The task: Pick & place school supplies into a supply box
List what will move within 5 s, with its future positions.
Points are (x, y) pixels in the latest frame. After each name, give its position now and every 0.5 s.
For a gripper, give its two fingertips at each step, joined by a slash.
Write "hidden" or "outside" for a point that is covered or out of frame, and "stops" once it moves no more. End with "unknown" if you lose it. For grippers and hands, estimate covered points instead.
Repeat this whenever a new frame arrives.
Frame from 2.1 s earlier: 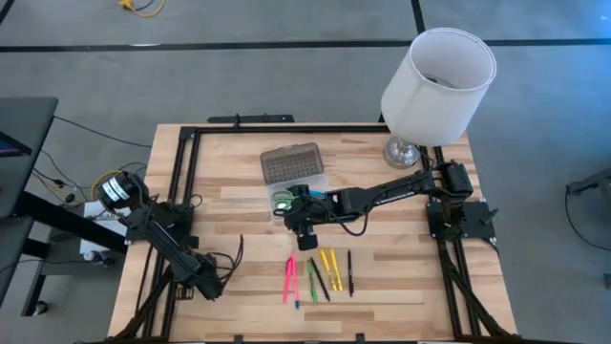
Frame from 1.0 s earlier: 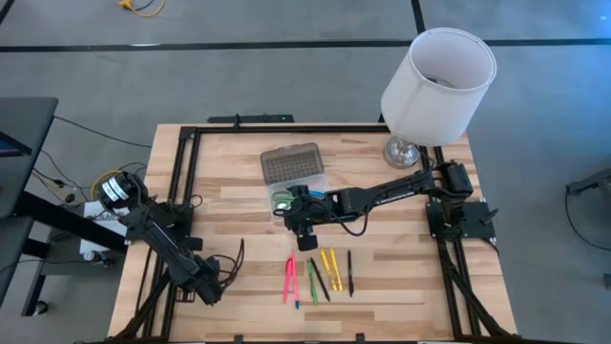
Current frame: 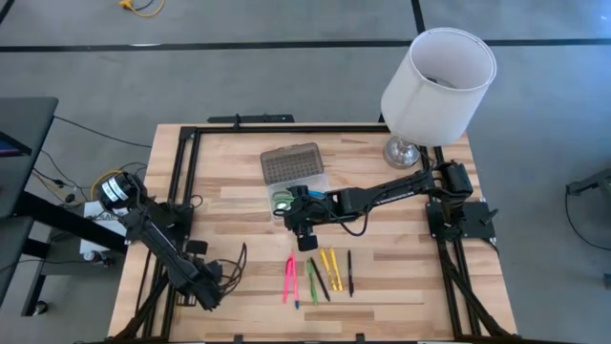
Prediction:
yellow pen: (179, 292) (179, 292) (179, 292) (179, 294) (180, 297) (182, 301) (184, 305) (184, 307) (185, 307) (186, 305) (187, 302)
robot's left gripper: (191, 271)/(190, 277) (179, 267)/(178, 273) (182, 272)/(181, 278) (196, 269)/(195, 275) (180, 268)/(179, 274) (185, 272)/(184, 278) (190, 262)/(190, 268) (200, 277)/(201, 283) (195, 282)/(197, 291) (197, 281)/(198, 287) (203, 278)/(204, 282)

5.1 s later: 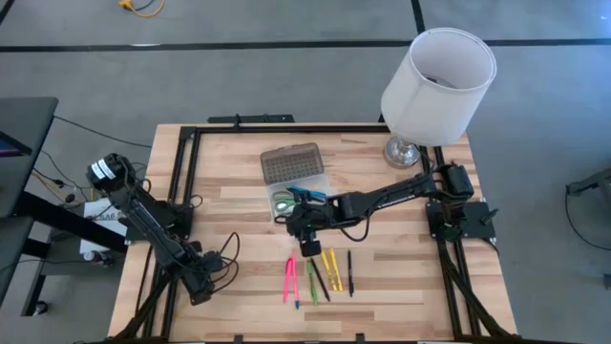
yellow pen: (187, 301) (194, 285) (200, 278) (212, 259) (221, 246) stops
robot's left gripper: (206, 276)/(207, 280) (225, 261)/(225, 265) (228, 260)/(228, 262) (243, 246)/(243, 247) (250, 242)/(250, 246) (235, 244)/(234, 250) (227, 247)/(227, 251) (229, 244)/(228, 247) (229, 244)/(229, 246) (231, 244)/(231, 246) (237, 245)/(237, 246)
robot's right gripper: (289, 231)/(288, 223) (302, 239)/(301, 231) (309, 244)/(308, 236) (310, 245)/(309, 236) (316, 245)/(316, 236) stops

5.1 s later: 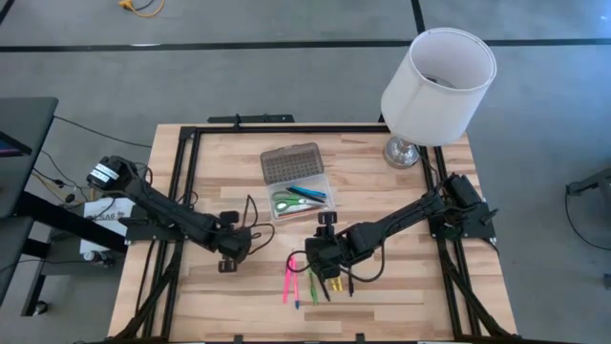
yellow pen: (221, 247) (227, 244) (250, 224) (281, 198) (293, 197) (297, 199) stops
robot's left gripper: (240, 245)/(240, 246) (246, 246)/(246, 247) (269, 221)/(269, 223) (292, 187)/(292, 188) (300, 191)/(300, 192) (298, 191)/(298, 192) (299, 189)/(299, 198) (279, 224)/(276, 234) (257, 218)/(256, 229) (250, 213)/(249, 223) (250, 213)/(249, 224)
robot's right gripper: (314, 245)/(314, 237) (320, 246)/(320, 238) (333, 242)/(334, 234) (334, 249)/(336, 241) (334, 248)/(337, 240) (335, 248)/(337, 240) (334, 247)/(336, 239) (333, 247)/(338, 240) (342, 261)/(349, 256) (345, 269)/(352, 265) (348, 275)/(355, 271)

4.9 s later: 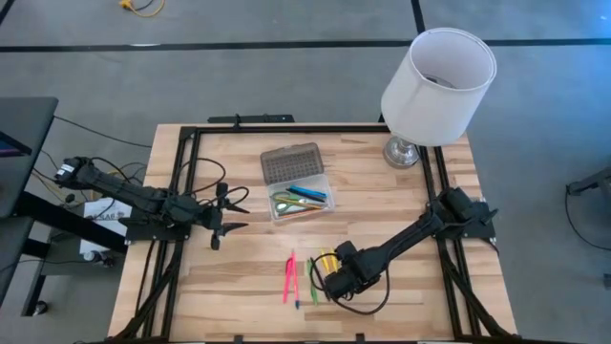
robot's right gripper: (348, 274)/(355, 270) (348, 275)/(355, 270) (352, 276)/(357, 273) (365, 275)/(366, 274) (368, 272)/(369, 272) (373, 267)/(374, 267) (371, 261)/(371, 261) (350, 234)/(351, 234) (325, 202)/(325, 201) (304, 189)/(304, 188) (304, 186)/(304, 185)

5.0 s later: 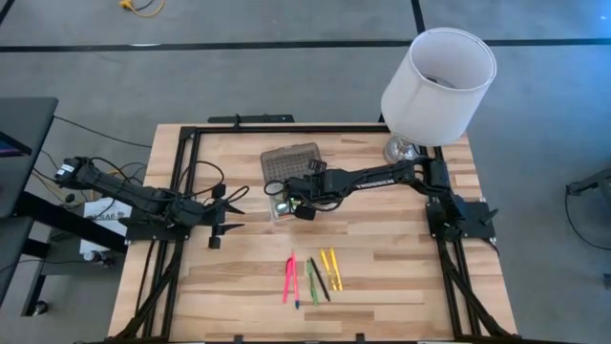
pink pen: (287, 280) (287, 280) (287, 280) (287, 280) (287, 280) (287, 280) (286, 279) (284, 278) (282, 276) (280, 275) (275, 270)
robot's left gripper: (245, 214)/(245, 224) (245, 214)/(245, 224) (245, 214)/(245, 224) (245, 214)/(245, 224) (253, 238)/(248, 248) (275, 265)/(269, 273) (293, 278)/(287, 284) (287, 277)/(281, 283) (281, 273)/(278, 277) (280, 273)/(278, 276) (262, 263)/(260, 266)
robot's right gripper: (304, 186)/(304, 185) (304, 187)/(304, 185) (302, 188)/(303, 184) (317, 209)/(318, 205) (335, 234)/(337, 231) (340, 238)/(342, 235) stops

